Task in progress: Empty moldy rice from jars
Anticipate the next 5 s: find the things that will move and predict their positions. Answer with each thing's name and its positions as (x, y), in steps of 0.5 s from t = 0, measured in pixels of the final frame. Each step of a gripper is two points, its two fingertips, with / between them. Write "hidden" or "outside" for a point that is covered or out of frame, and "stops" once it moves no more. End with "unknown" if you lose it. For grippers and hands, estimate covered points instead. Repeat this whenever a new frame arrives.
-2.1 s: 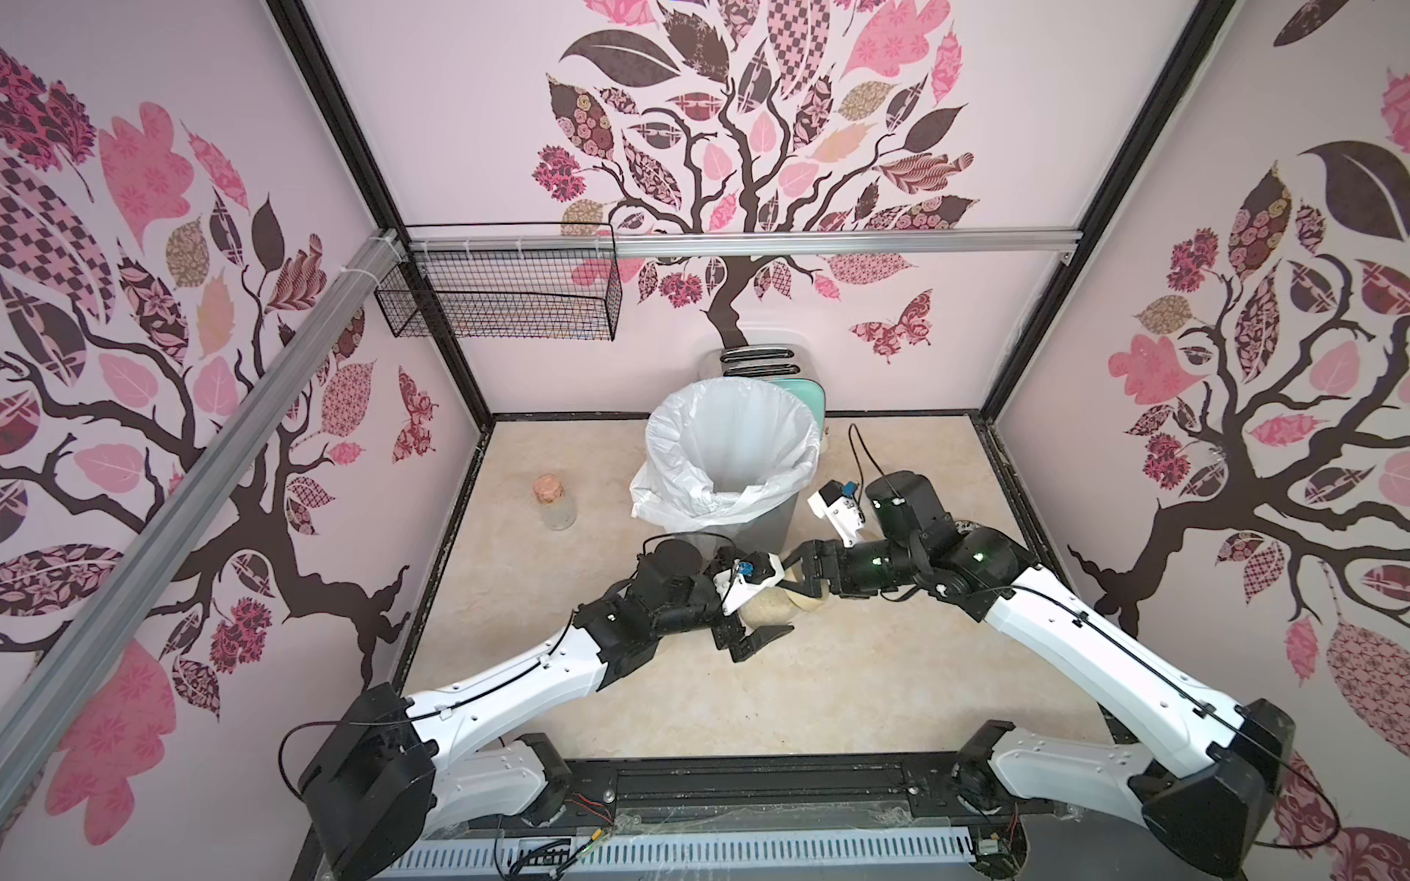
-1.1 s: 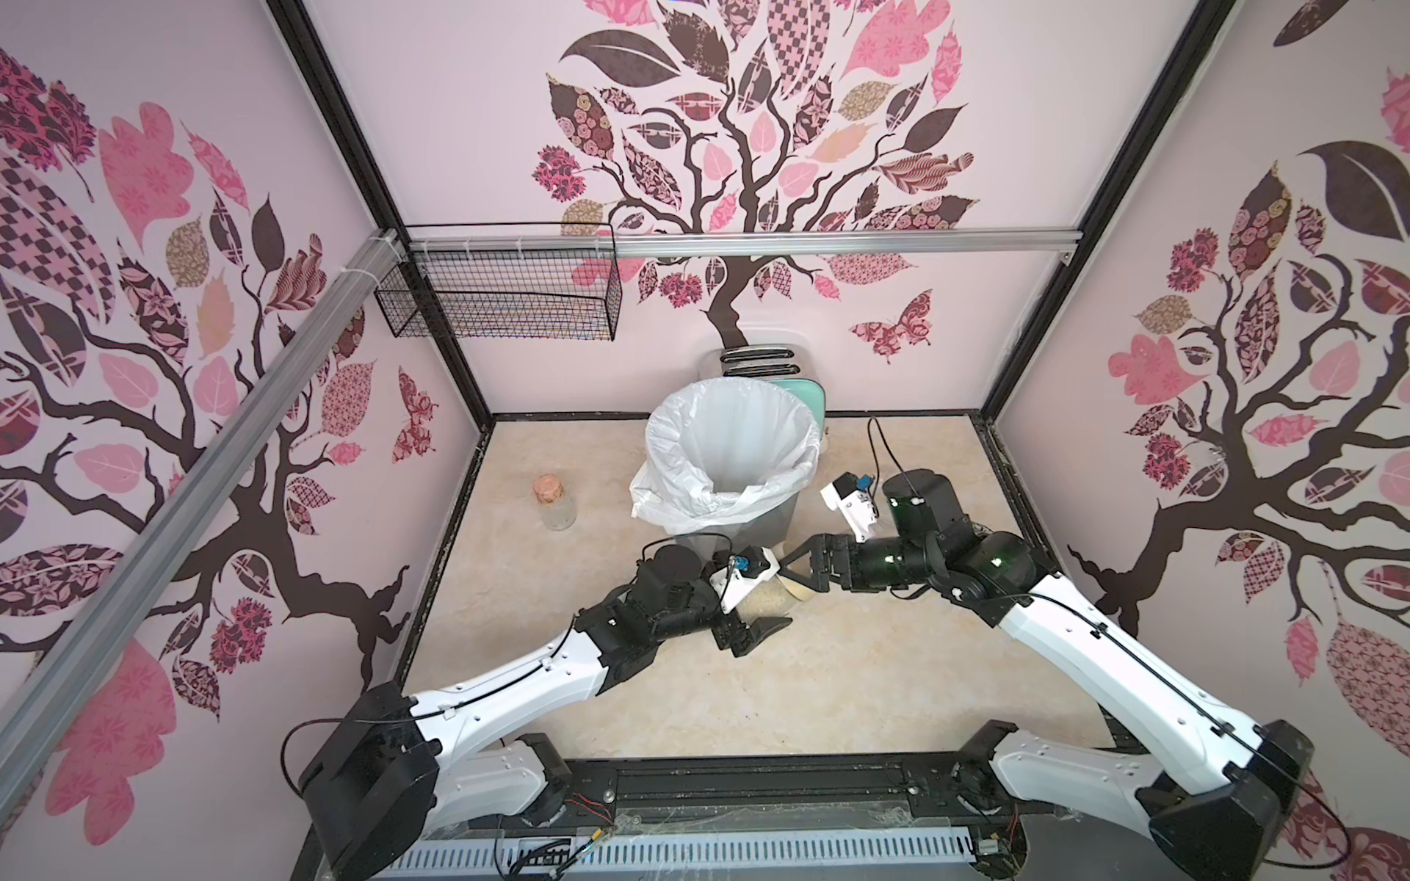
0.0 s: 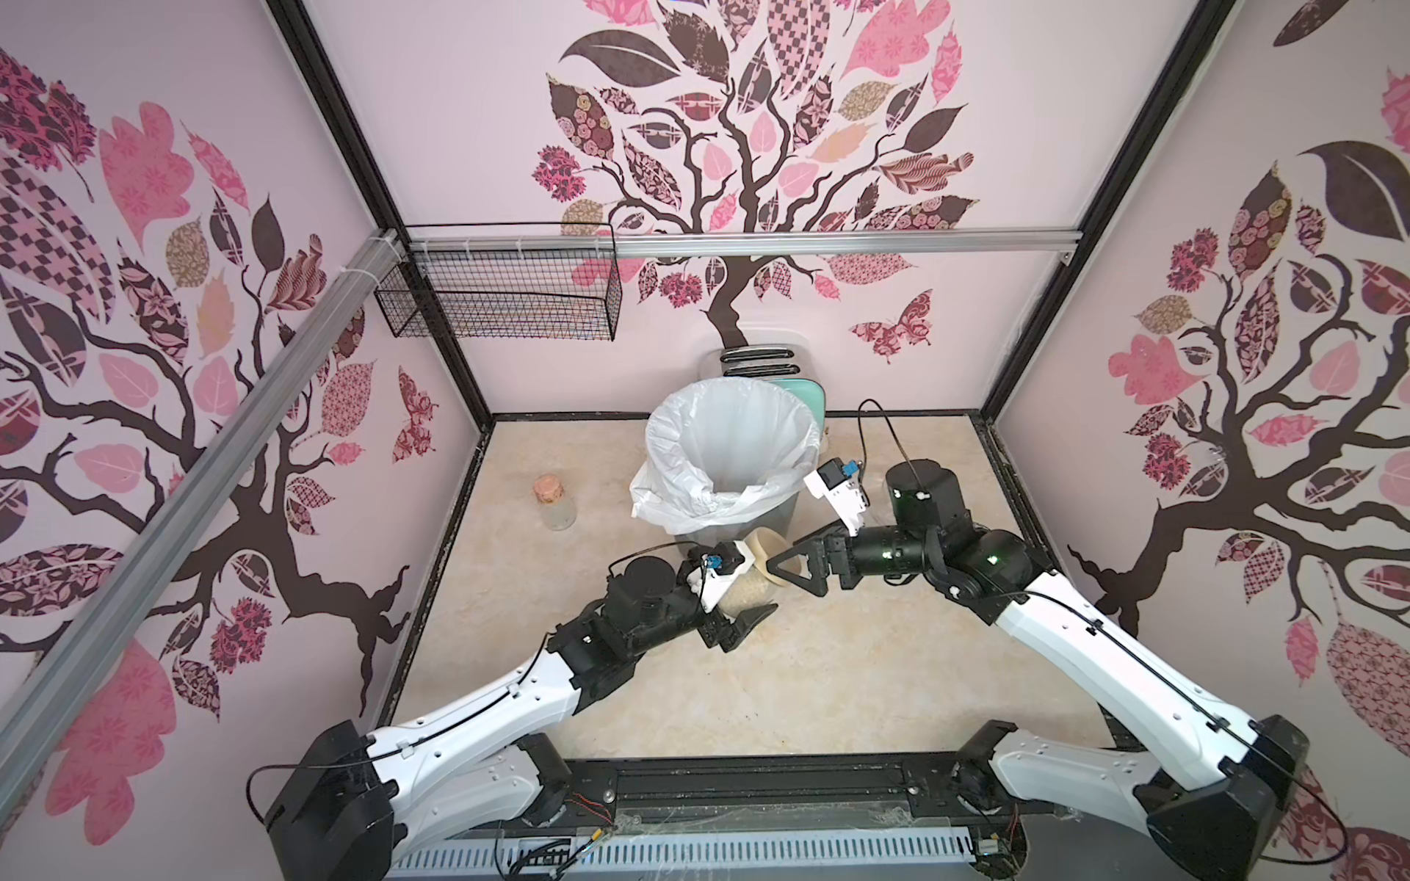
robot's left gripper: (744, 558)/(775, 606) (745, 557)/(776, 605) (746, 559)/(777, 606) (745, 571)/(774, 620) (758, 580)/(781, 633) (748, 566)/(776, 617) (739, 554)/(771, 603) (742, 555)/(774, 604) (745, 558)/(775, 606) (749, 564)/(777, 614) (759, 594)/(773, 651)
robot's right gripper: (767, 567)/(793, 548) (766, 564)/(789, 550) (766, 566)/(787, 551) (768, 583)/(776, 552) (773, 601)/(773, 549) (771, 567)/(790, 528) (755, 564)/(790, 540) (751, 565)/(784, 543) (749, 572)/(781, 547) (754, 580)/(778, 549) (770, 620)/(762, 564)

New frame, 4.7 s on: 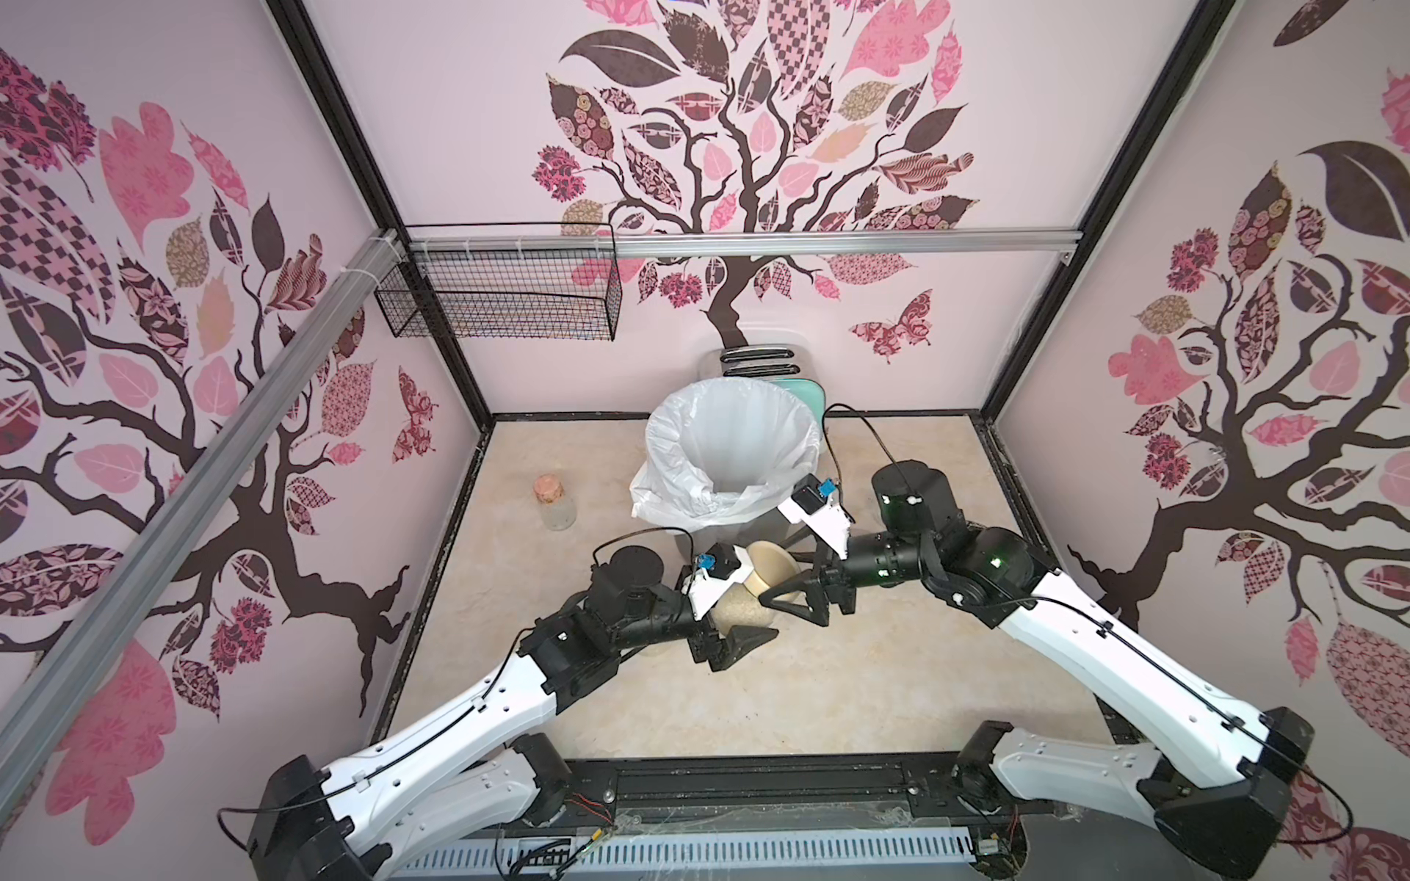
clear glass jar: (749, 595) (747, 603) (747, 579) (741, 565) (745, 564) (746, 564) (749, 579) (751, 599) (751, 586) (751, 573) (750, 567)
beige jar lid: (773, 570) (771, 584) (763, 557) (758, 543) (765, 542) (768, 542) (772, 557) (775, 577) (771, 565) (767, 553) (768, 546)
robot's left gripper: (753, 578)/(776, 632) (759, 594)/(772, 650) (750, 567)/(771, 621) (738, 549)/(768, 598) (746, 551)/(775, 599) (753, 551)/(780, 600) (756, 571)/(777, 622) (768, 591)/(775, 647) (766, 582)/(776, 639) (758, 566)/(775, 621) (753, 556)/(775, 608)
robot's right gripper: (761, 601)/(772, 557) (771, 628)/(759, 563) (783, 608)/(793, 547) (760, 561)/(790, 529) (747, 559)/(782, 531) (750, 556)/(780, 531) (757, 582)/(770, 541) (776, 610)/(764, 553) (777, 615)/(767, 551) (789, 591)/(800, 538) (768, 556)/(800, 522)

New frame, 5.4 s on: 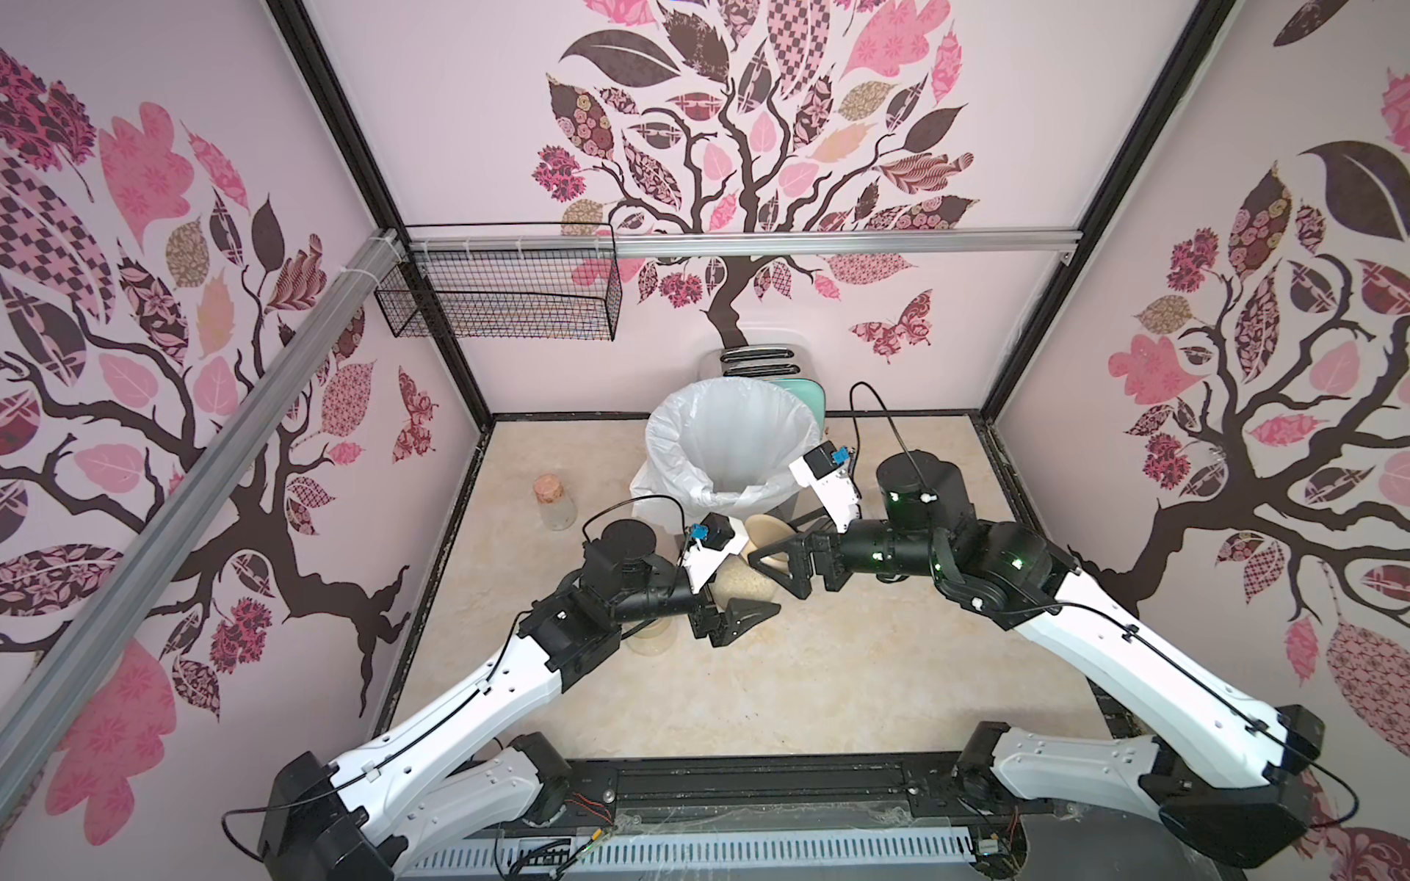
clear glass jar: (749, 564) (751, 567) (753, 581) (750, 590) (747, 585) (744, 579) (742, 574) (741, 569) (742, 566) (740, 550) (724, 499)
beige jar lid: (769, 542) (773, 545) (775, 559) (784, 571) (805, 566) (826, 561) (836, 576) (839, 603) stops
robot's left gripper: (756, 555)/(778, 606) (759, 557)/(780, 608) (763, 573)/(779, 627) (767, 589)/(775, 646) (764, 584)/(774, 641) (753, 571)/(767, 628) (749, 566)/(765, 623) (747, 559)/(765, 617) (748, 557)/(766, 613) (746, 553)/(766, 607) (727, 498)/(750, 548)
robot's right gripper: (749, 560)/(785, 530) (750, 561)/(780, 532) (767, 589)/(771, 539) (781, 605)/(765, 545) (794, 589)/(781, 530) (814, 568)/(829, 525) (827, 595)/(864, 584) (826, 606)/(869, 604) (820, 610)/(865, 609) (821, 581)/(873, 581) (824, 477)/(870, 436)

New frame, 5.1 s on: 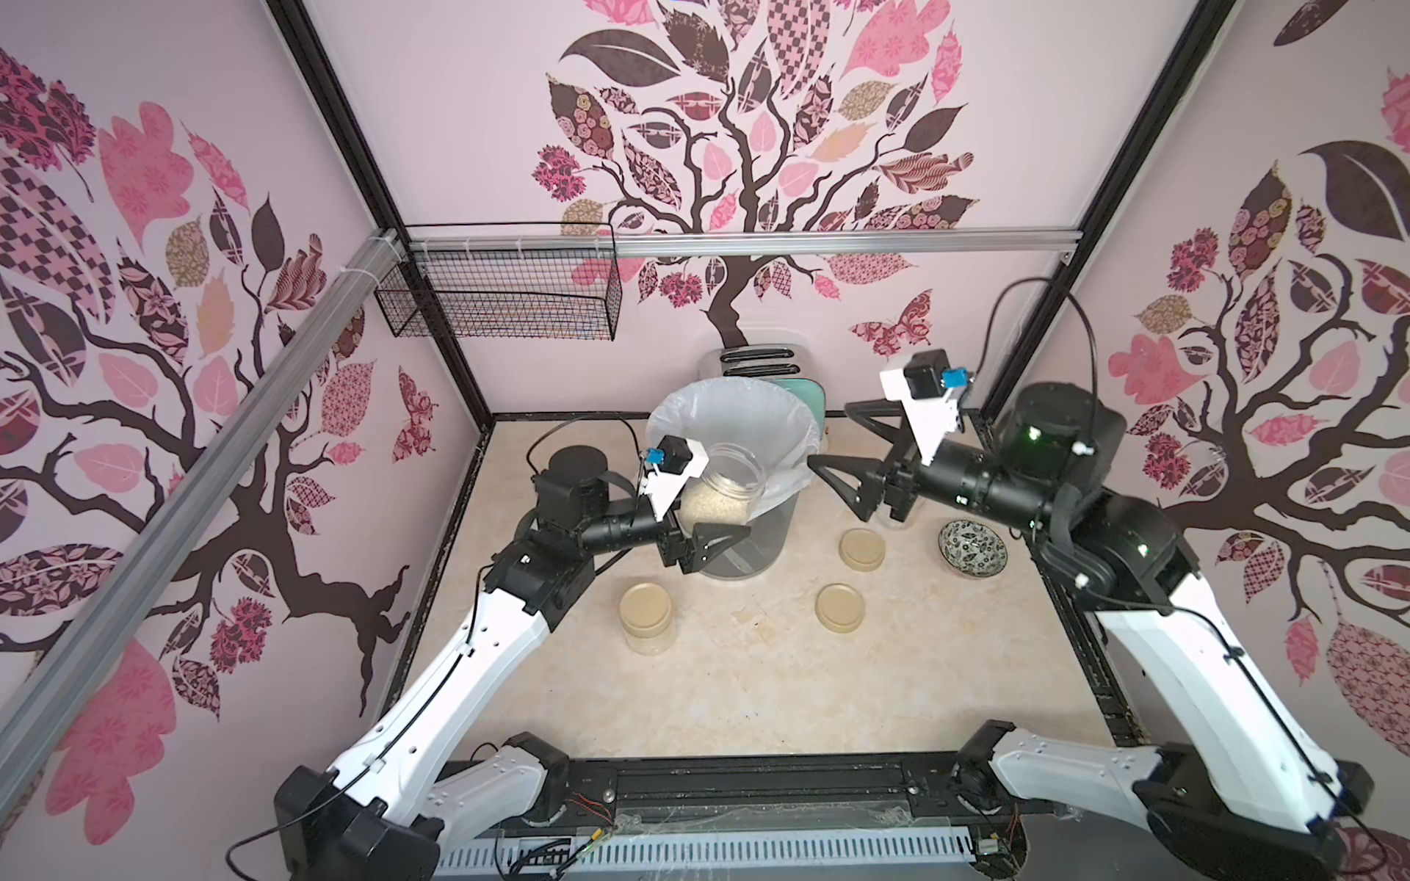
clear glass jar: (720, 489) (722, 451) (724, 433) (726, 428) (733, 418) (743, 406) (749, 397) (740, 400) stops
robot's left gripper: (724, 480)/(748, 529) (724, 426)/(746, 471) (730, 419)/(749, 466) (728, 410)/(744, 460) (721, 398)/(741, 455) (707, 382)/(732, 440) (658, 339)/(712, 359) (679, 385)/(690, 341) (700, 416)/(694, 363) (732, 421)/(723, 367) (736, 413)/(726, 364)
robot's right gripper: (807, 459)/(843, 411) (728, 446)/(741, 406) (728, 448)/(734, 425) (726, 441)/(729, 431) (721, 444)/(723, 438) (725, 428)/(727, 424) (742, 405)/(745, 401) (744, 414)/(747, 410) (721, 424)/(723, 419) stops

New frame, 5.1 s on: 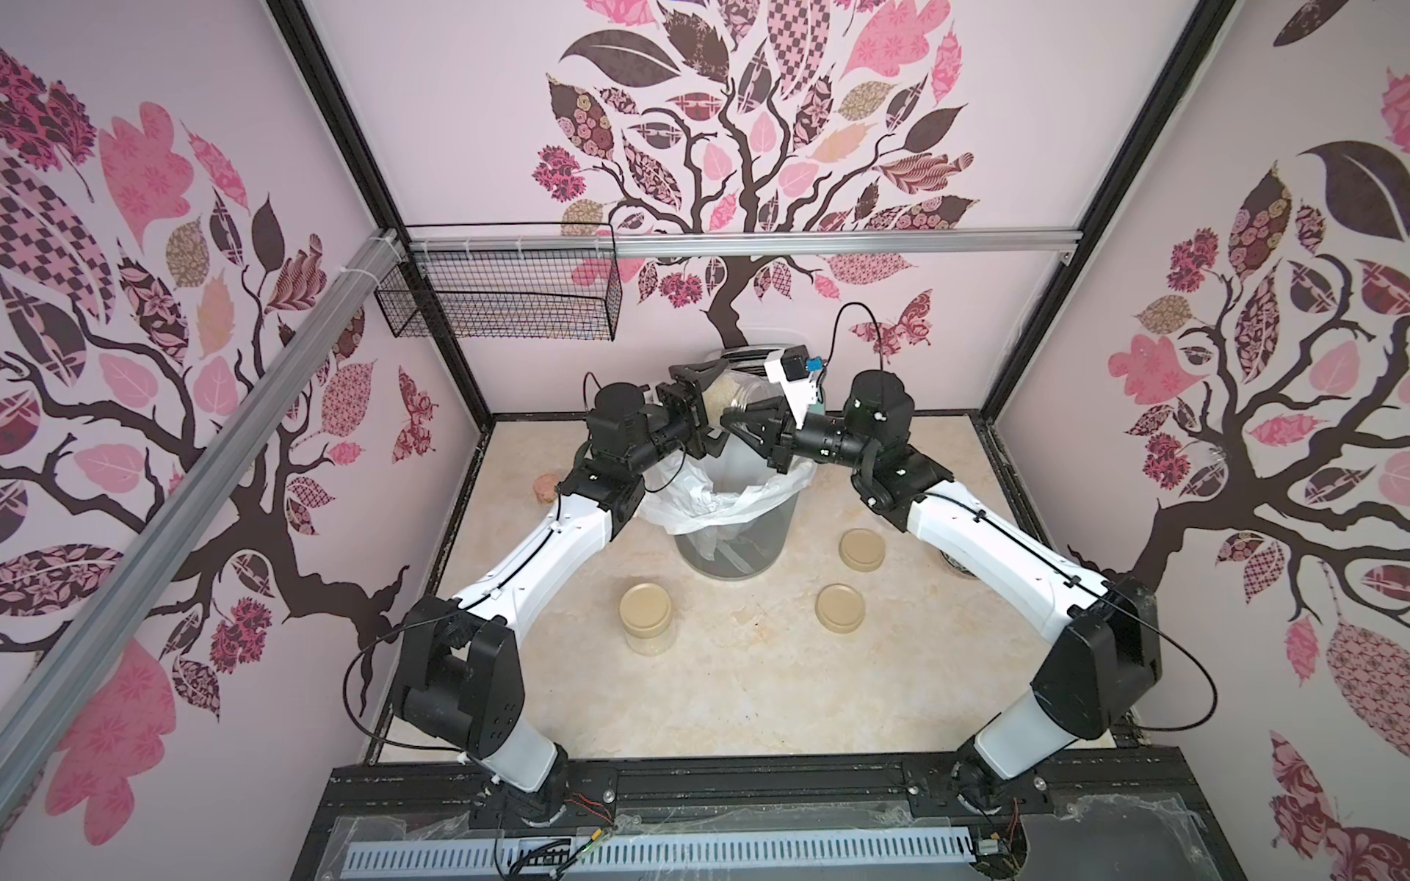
clear glass jar: (736, 401) (733, 404) (724, 407) (709, 409) (703, 407) (698, 407) (692, 409) (687, 412) (701, 416) (718, 425) (722, 422)
robot's left gripper: (736, 412)/(726, 363) (719, 417)/(711, 370) (709, 406)/(718, 362) (693, 397)/(717, 362) (689, 396)/(717, 364) (685, 391)/(716, 362) (682, 391)/(715, 364) (670, 393)/(710, 374) (676, 384)/(726, 383) (693, 379)/(745, 394) (697, 372)/(750, 393)
robot's right gripper: (721, 419)/(723, 414) (719, 440)/(743, 399) (800, 440)/(838, 403) (832, 530)/(873, 504) (842, 556)/(882, 537) (843, 560)/(882, 543) (843, 571)/(881, 555) (842, 580)/(878, 566) (842, 589)/(878, 576) stops

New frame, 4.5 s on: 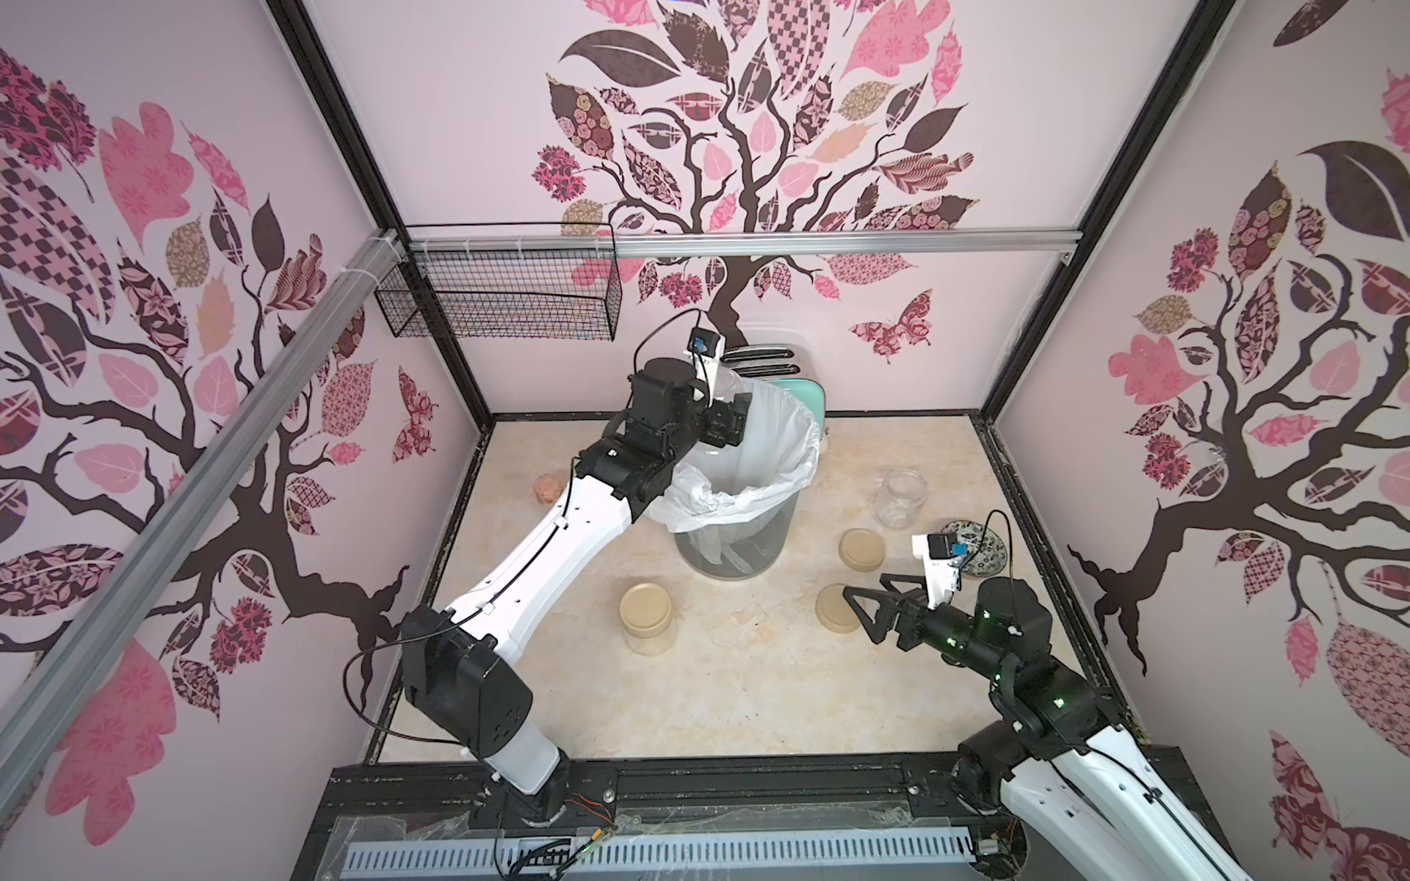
clear glass jar: (718, 425) (722, 422) (713, 416) (720, 416) (726, 418) (694, 391) (734, 387) (779, 403) (792, 408) (800, 412) (819, 410)
robot's left gripper: (693, 379)/(745, 394) (697, 372)/(750, 393) (695, 374)/(749, 386) (700, 374)/(753, 387) (707, 380)/(760, 396) (652, 372)/(679, 345) (720, 380)/(713, 341) (769, 400)/(765, 362) (782, 408)/(782, 371) (792, 407)/(795, 371) (798, 411)/(800, 371)
robot's right gripper: (844, 591)/(879, 579) (844, 592)/(879, 580) (839, 592)/(875, 582) (838, 589)/(874, 578) (843, 592)/(878, 582) (838, 564)/(875, 545) (815, 469)/(845, 438) (799, 436)/(824, 411) (794, 429)/(812, 411) (796, 422)/(802, 416) (794, 421)/(797, 418)

